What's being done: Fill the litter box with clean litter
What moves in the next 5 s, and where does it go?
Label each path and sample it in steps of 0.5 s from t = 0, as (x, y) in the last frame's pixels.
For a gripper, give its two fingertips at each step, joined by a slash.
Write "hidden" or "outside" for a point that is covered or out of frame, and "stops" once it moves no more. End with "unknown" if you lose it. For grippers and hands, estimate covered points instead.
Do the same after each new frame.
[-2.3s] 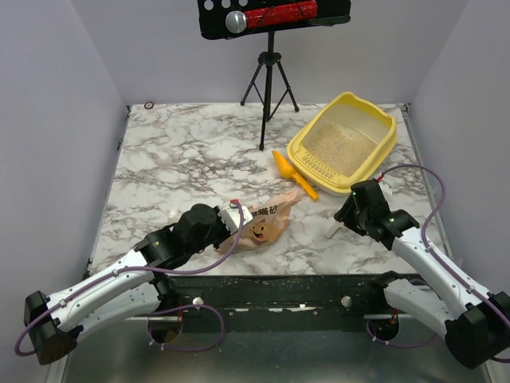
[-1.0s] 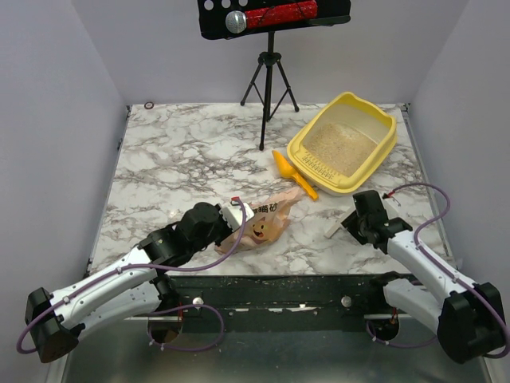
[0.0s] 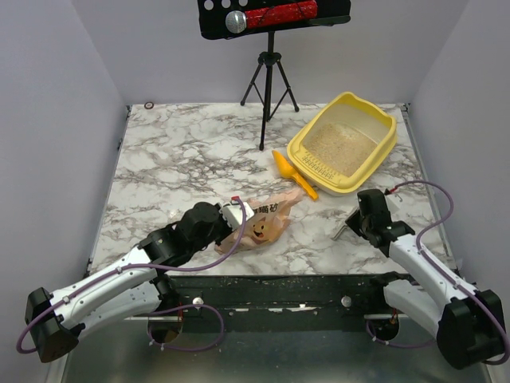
white bag clip: (347, 224) (337, 204) (318, 177) (293, 177) (277, 181) (271, 183) (268, 186) (267, 191) (269, 195) (269, 192) (271, 183)
robot's left gripper: (232, 218)/(233, 219) (239, 203)/(248, 219) (256, 166)/(266, 177) (263, 167)/(268, 174) (263, 163)/(265, 171) (262, 165)/(262, 166) (259, 169)/(259, 169) (260, 177)/(260, 177) (262, 180)/(262, 180) (261, 181)/(261, 182) (241, 181)/(249, 193)
robot's right gripper: (351, 220)/(351, 220) (359, 191)/(359, 191) (324, 177)/(324, 177) (299, 175)/(299, 175) (284, 179)/(284, 179) (279, 181)/(279, 181) (285, 192)/(291, 176) (283, 194)/(288, 174) (278, 200)/(279, 180) (275, 192)/(275, 192) (282, 171)/(282, 171)

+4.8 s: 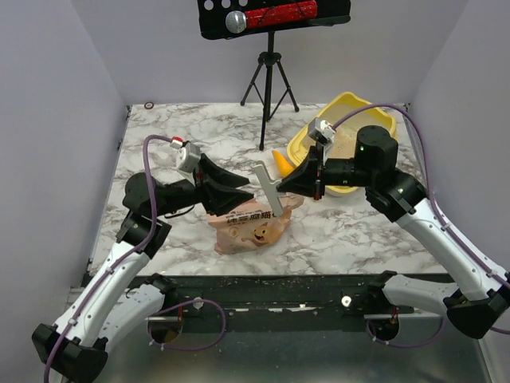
white bag clip: (269, 189) (274, 174) (274, 178) (271, 184) (264, 191) (264, 198) (268, 201) (267, 202) (263, 208) stops
robot's left gripper: (250, 179)/(254, 192) (241, 195)/(249, 206) (237, 207)/(244, 218) (242, 216)/(242, 216) (241, 216)/(241, 216) (240, 216)/(240, 216) (239, 215)/(239, 215) (237, 216)/(237, 216) stops
robot's right gripper: (278, 185)/(278, 185) (283, 169)/(283, 169) (282, 175)/(282, 175) (276, 180)/(276, 180) (268, 188)/(268, 188) (267, 193)/(267, 193) (276, 195)/(276, 195) (275, 198)/(275, 198) (271, 210)/(270, 204) (267, 213)/(266, 203) (265, 202)/(265, 202)

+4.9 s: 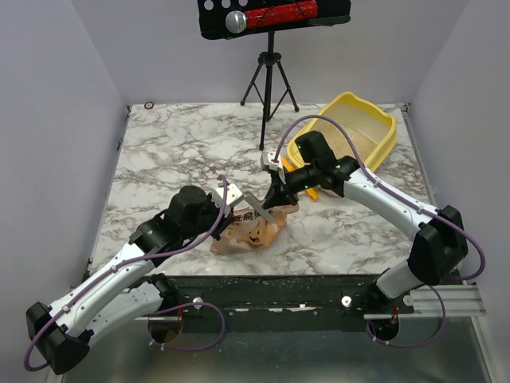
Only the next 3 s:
white bag clip: (260, 207) (264, 207) (263, 215) stops
robot's left gripper: (236, 217)/(236, 217) (234, 218)/(234, 218) (233, 220)/(233, 220) (233, 220)/(233, 220) (232, 215)/(233, 216) (227, 203)/(238, 215) (210, 170)/(236, 188)
robot's right gripper: (264, 204)/(264, 204) (268, 201)/(268, 201) (266, 217)/(266, 217) (265, 221)/(265, 215) (269, 225)/(272, 200) (272, 186)/(288, 161) (284, 155)/(312, 145)

